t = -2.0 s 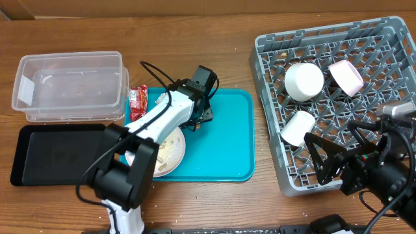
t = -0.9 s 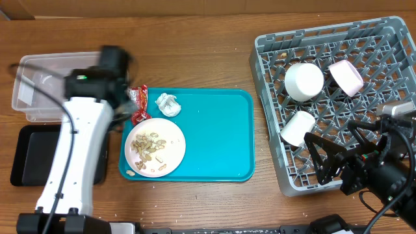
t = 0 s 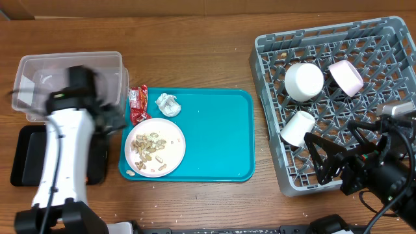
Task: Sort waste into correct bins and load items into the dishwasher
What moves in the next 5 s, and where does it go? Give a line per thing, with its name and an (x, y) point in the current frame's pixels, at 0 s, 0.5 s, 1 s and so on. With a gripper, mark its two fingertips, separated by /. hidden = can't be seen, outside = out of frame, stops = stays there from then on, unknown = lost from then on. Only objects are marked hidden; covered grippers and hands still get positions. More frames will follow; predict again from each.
crumpled white napkin: (168, 105) (168, 105) (169, 107) hidden hidden (85, 96) stops
red snack wrapper: (138, 105) (138, 105) (138, 105) (138, 105) (138, 105) (138, 105) (138, 105) (141, 95) (134, 86) (119, 88) (106, 89)
robot's left gripper: (100, 140)/(118, 127) (145, 92)/(173, 89) (164, 102)/(165, 102) (91, 75)/(107, 70) (121, 88)/(145, 85) (136, 103)/(154, 101) (137, 105)/(152, 104) (146, 104)/(146, 104) (104, 65)/(114, 63) (116, 82)/(133, 78) (179, 143)/(191, 145)

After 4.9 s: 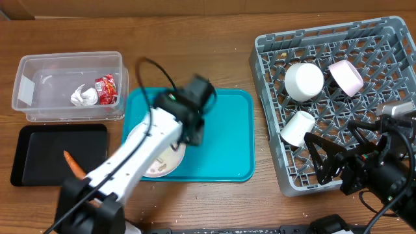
pale pink plate: (155, 148) (154, 145) (153, 143) (128, 138) (87, 136) (83, 129) (60, 135) (146, 70) (233, 43) (286, 74) (287, 88)
peanut and rice scraps: (150, 149) (149, 147) (148, 144) (121, 140) (83, 149) stops
robot's left gripper: (175, 130)/(189, 132) (182, 151)/(186, 152) (181, 146)/(181, 146) (159, 137)/(159, 137) (116, 121)/(116, 121) (91, 120)/(91, 120) (59, 135)/(59, 135) (119, 105)/(119, 105) (262, 53)/(262, 53) (292, 65)/(293, 65) (240, 87)/(268, 85)

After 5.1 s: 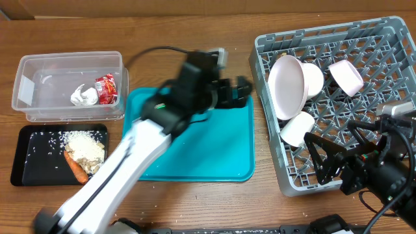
robot's left gripper: (219, 87)/(250, 86) (105, 126)/(149, 123) (99, 129)/(144, 126) (98, 129)/(144, 126) (98, 129)/(144, 126) (98, 129)/(144, 126) (98, 130)/(144, 127) (86, 116)/(132, 118) (111, 138)/(150, 143) (121, 136)/(156, 141) (121, 136)/(156, 141)
robot's right gripper: (307, 137)/(348, 124) (307, 137)/(348, 124) (309, 146)/(351, 134) (296, 139)/(333, 129) (270, 146)/(300, 133) stops

